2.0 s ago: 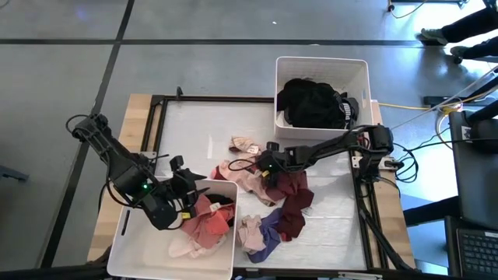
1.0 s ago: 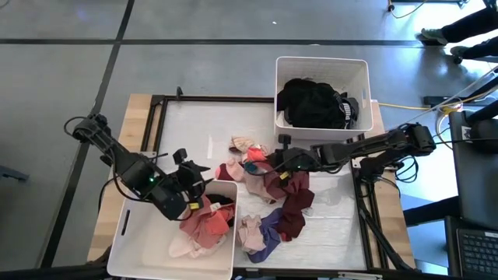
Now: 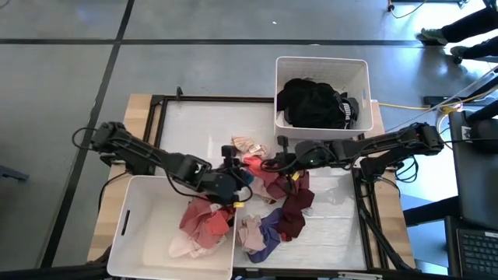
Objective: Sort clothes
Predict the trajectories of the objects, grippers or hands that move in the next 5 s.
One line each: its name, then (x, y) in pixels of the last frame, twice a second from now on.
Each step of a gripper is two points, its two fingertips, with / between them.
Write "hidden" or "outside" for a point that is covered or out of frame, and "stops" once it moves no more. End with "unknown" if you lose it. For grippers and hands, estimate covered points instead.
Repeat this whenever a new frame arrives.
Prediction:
coral red garment: (254, 164) (254, 165) (254, 165) (250, 167) (236, 180) (218, 200) (201, 212) stops
robot's left gripper: (250, 165)/(250, 174) (252, 161)/(252, 169) (253, 166)/(253, 167) (252, 169)/(252, 169) (241, 179)/(241, 179) (217, 199)/(217, 200) (199, 202)/(199, 203) (202, 207)/(202, 207) (205, 202)/(205, 206) (201, 205)/(201, 216) (182, 209)/(185, 219)
robot's right gripper: (262, 168)/(262, 166) (262, 170)/(262, 169) (262, 171)/(262, 169) (266, 165)/(266, 160) (279, 167)/(280, 156) (282, 167)/(282, 156) (282, 170)/(282, 158) (281, 172)/(281, 160) (275, 173)/(275, 161) (272, 201)/(269, 189) (266, 232)/(261, 220)

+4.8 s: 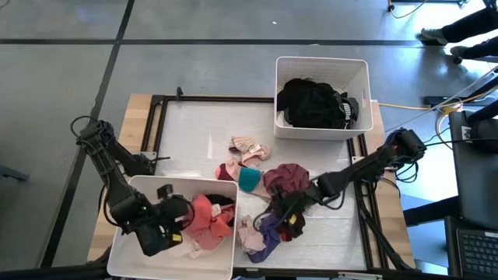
small pale pink garment: (251, 234) (250, 234) (249, 227) (249, 219) (250, 213) (244, 206) (221, 211) stops
robot's left gripper: (188, 209)/(190, 220) (182, 210)/(184, 220) (184, 208)/(187, 218) (188, 205)/(191, 215) (188, 205)/(191, 215) (188, 205)/(191, 215) (189, 206)/(192, 216) (194, 210)/(195, 221) (200, 199)/(202, 210) (208, 204)/(210, 214) (209, 208)/(211, 219)
robot's right gripper: (269, 225)/(264, 213) (260, 246)/(255, 234) (248, 238)/(245, 226) (248, 223)/(248, 222) (253, 215)/(253, 214) (246, 203)/(246, 202) (221, 203)/(220, 200) (217, 210)/(215, 200) (252, 197)/(251, 179) (267, 186)/(269, 170) (262, 202)/(262, 188)

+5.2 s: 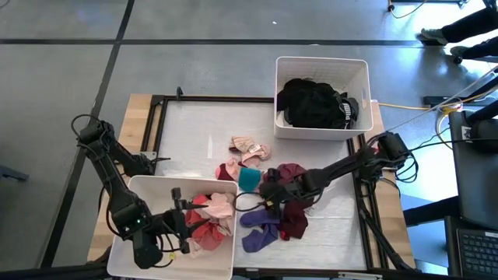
large pale pink garment: (251, 181) (251, 181) (251, 181) (248, 180) (246, 177) (240, 180) (224, 202) (218, 211) (213, 219) (210, 225) (210, 226)
robot's left gripper: (209, 207)/(211, 218) (209, 206)/(211, 217) (209, 206)/(211, 217) (209, 206)/(211, 218) (209, 206)/(211, 217) (209, 206)/(211, 218) (209, 206)/(211, 217) (209, 206)/(211, 217) (200, 225)/(200, 236) (196, 205)/(198, 215) (199, 200)/(202, 210)
robot's right gripper: (258, 204)/(258, 190) (257, 197)/(258, 188) (258, 193)/(258, 192) (260, 188)/(260, 187) (257, 176)/(257, 176) (238, 173)/(239, 173) (217, 187)/(217, 187) (212, 200)/(211, 199) (221, 218)/(217, 203) (253, 177)/(254, 163) (267, 164)/(269, 153)

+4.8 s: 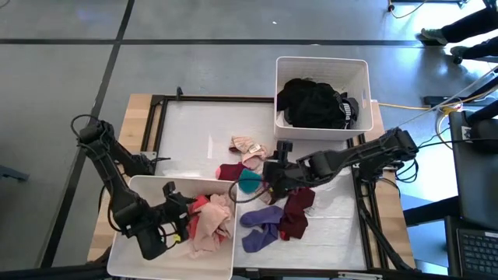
pink garment with white label: (255, 155) (255, 155) (255, 156) (254, 156) (253, 155) (251, 154) (247, 156) (237, 165) (217, 200) (214, 212) (216, 217)
robot's right gripper: (265, 171)/(267, 158) (266, 159)/(269, 148) (261, 158)/(264, 148) (262, 160)/(265, 150) (264, 156)/(264, 155) (260, 155)/(260, 155) (255, 154)/(255, 153) (245, 160)/(246, 158) (224, 197)/(224, 195) (218, 217)/(217, 214) (233, 214)/(229, 197)

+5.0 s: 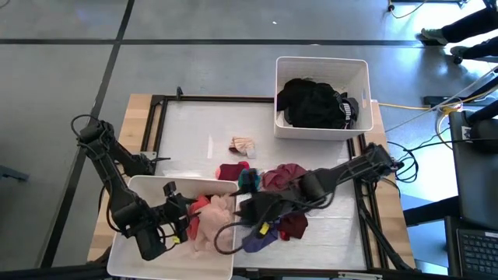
dusty maroon garment: (286, 181) (286, 181) (286, 181) (284, 182) (282, 182) (276, 182) (266, 183) (256, 185) (244, 193) (228, 198) (217, 201)
robot's left gripper: (199, 202)/(201, 212) (201, 215)/(202, 226) (204, 214)/(206, 226) stops
robot's right gripper: (233, 214)/(229, 197) (270, 197)/(270, 182) (289, 187)/(290, 175) (281, 189)/(283, 177) (280, 186)/(283, 176) (281, 180)/(282, 178) (275, 179)/(275, 178) (261, 185)/(261, 183) (246, 190)/(246, 188) (231, 197)/(230, 195) (219, 199)/(219, 197)

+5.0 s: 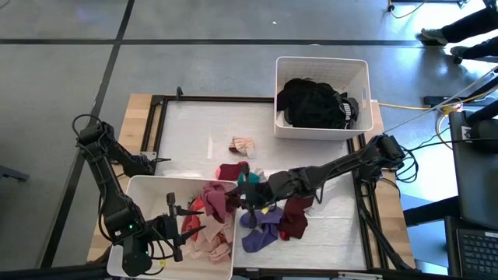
dark burgundy garment: (295, 214) (295, 214) (295, 214) (295, 214) (295, 214) (295, 214) (295, 214) (294, 213) (291, 211) (284, 209) (275, 206)
robot's left gripper: (205, 213)/(206, 225) (202, 223)/(203, 236) stops
robot's right gripper: (219, 199)/(219, 197) (221, 202)/(221, 200) (217, 209)/(216, 197) (240, 208)/(238, 194) (279, 212)/(279, 199) (296, 212)/(297, 200) (294, 214)/(295, 203) (295, 212)/(296, 202) (296, 206)/(296, 205) (288, 206)/(288, 205) (274, 201)/(274, 200)

